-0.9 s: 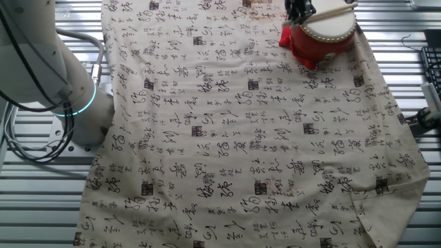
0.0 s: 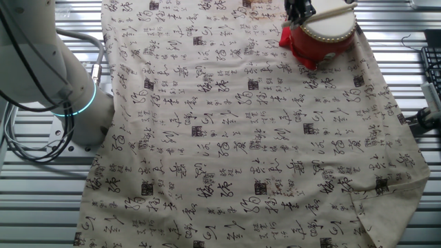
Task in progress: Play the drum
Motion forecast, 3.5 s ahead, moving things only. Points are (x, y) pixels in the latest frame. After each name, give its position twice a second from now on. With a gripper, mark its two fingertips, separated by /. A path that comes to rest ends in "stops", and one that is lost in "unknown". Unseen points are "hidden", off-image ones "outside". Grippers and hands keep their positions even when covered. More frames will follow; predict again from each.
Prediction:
gripper: (286, 24)/(288, 27) (286, 24)/(289, 28) (286, 23)/(289, 28) (286, 23)/(289, 28) (285, 15)/(292, 27) outside/(292, 7) outside outside

